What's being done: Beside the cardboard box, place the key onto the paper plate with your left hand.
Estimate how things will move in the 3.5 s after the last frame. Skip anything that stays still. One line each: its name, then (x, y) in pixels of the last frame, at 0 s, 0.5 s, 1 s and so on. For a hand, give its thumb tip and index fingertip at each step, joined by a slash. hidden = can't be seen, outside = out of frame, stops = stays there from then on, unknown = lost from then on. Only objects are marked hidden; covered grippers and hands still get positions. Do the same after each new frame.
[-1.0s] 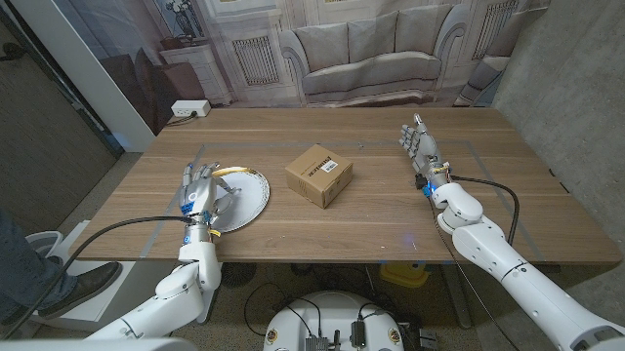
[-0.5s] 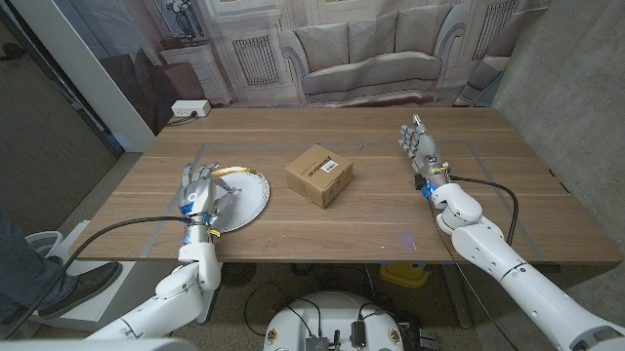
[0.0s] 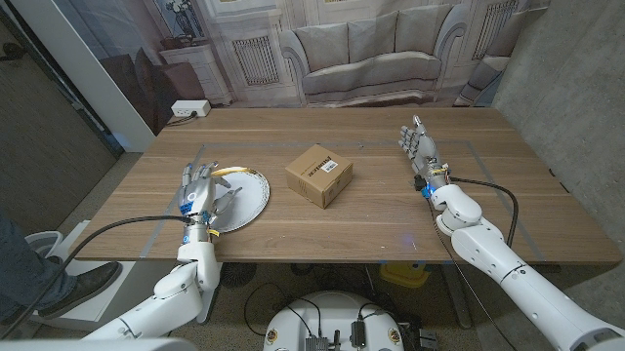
left robot hand: (232, 193)/(230, 186) (234, 191)/(230, 184) (235, 189)/(230, 182) (237, 185)/(230, 177) (237, 178)/(229, 168) (238, 173)/(227, 156) (238, 169)/(224, 149) (238, 167)/(223, 144)

